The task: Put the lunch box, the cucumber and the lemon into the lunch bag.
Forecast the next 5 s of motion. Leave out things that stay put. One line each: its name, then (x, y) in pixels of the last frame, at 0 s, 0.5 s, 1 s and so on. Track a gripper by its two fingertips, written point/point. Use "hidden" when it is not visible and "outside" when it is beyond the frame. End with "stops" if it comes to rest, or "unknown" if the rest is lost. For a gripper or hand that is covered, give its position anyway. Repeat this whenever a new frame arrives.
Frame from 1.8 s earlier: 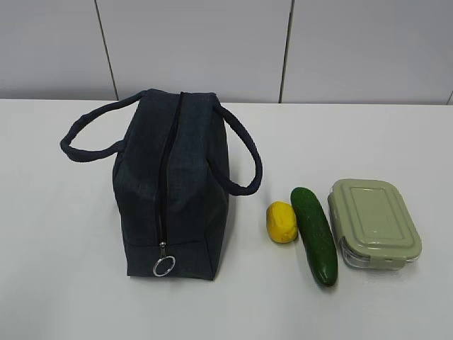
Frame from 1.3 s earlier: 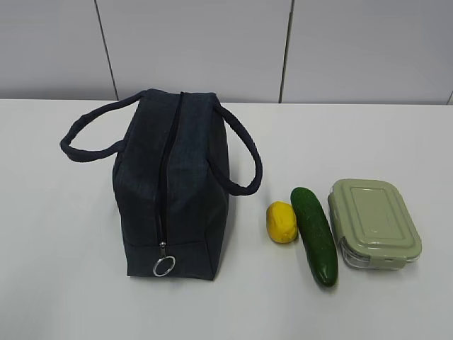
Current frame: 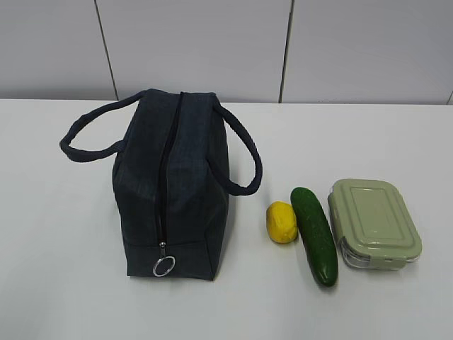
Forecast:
robot's right gripper: outside outside outside (438, 197)/outside (414, 179)/(440, 193) (436, 178)/outside (442, 198)/outside (425, 178)/(452, 195) (420, 177)/(439, 188) (419, 197)/(436, 213) (413, 198)/(429, 214)

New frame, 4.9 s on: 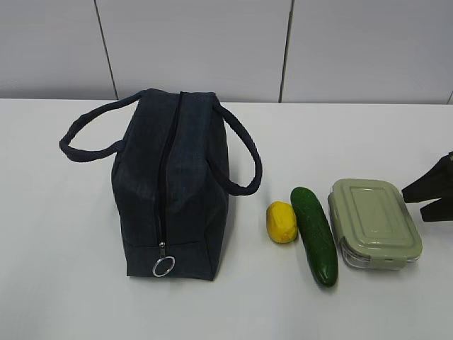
robot's right gripper: (413, 197)/(429, 213) (412, 198)/(428, 214) (408, 191)/(426, 209) (405, 204)/(421, 220) (404, 203)/(420, 218) (401, 208)/(417, 224) (397, 209)/(412, 225) (396, 210)/(412, 226) (393, 214)/(407, 230) (393, 214)/(406, 228) (393, 213)/(405, 226)

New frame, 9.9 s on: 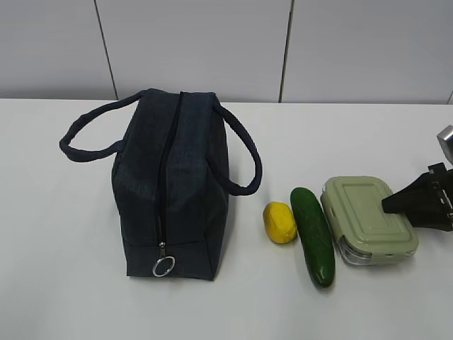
green-lidded lunch box: (368, 220) (347, 213) (342, 213) stops
green cucumber: (314, 236) (287, 226) (277, 222) stops
yellow lemon: (280, 222) (255, 218) (244, 217) stops
robot's right gripper: (393, 208)/(401, 219) (394, 209)/(400, 217) (393, 207)/(402, 219) (406, 185)/(418, 198) (442, 177)/outside outside outside (404, 168)/(422, 185) (397, 187)/(414, 204) (387, 182)/(412, 205) (380, 192)/(402, 213)

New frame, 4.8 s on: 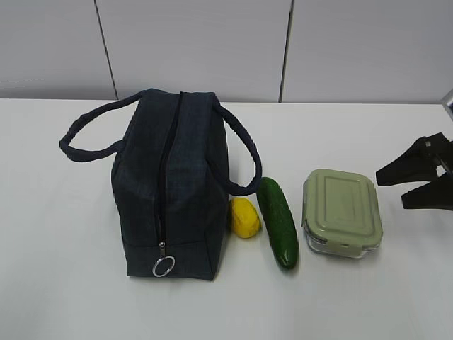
robot's right gripper: (385, 179)/(408, 199) (370, 197)/(388, 219) (364, 205)/(379, 224) (360, 203)/(374, 222) (357, 205)/(369, 223) (358, 205)/(369, 221) (358, 205)/(368, 221) (358, 205)/(367, 219) stops

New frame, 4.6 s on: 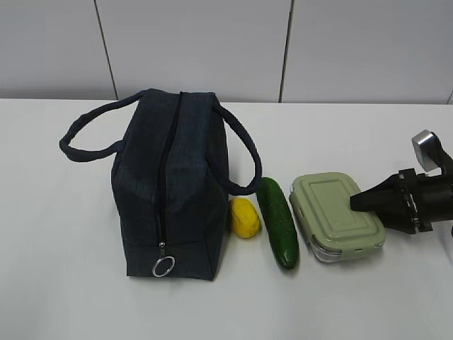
green-lidded lunch box: (336, 217) (337, 216) (337, 216) (338, 215) (341, 213) (344, 211) (349, 201) (356, 180) (359, 146) (353, 113) (342, 82)
robot's left gripper: outside outside outside outside outside outside outside outside outside outside (60, 121)/(84, 114)
robot's right gripper: (358, 205)/(366, 217) (358, 205)/(366, 217) (358, 205)/(366, 217) (360, 205)/(368, 217) (362, 203)/(371, 215) (362, 203)/(371, 216) (365, 192)/(374, 205) (372, 170)/(381, 183) (385, 132)/(394, 146) (397, 87)/(405, 105) (360, 68)/(367, 89)

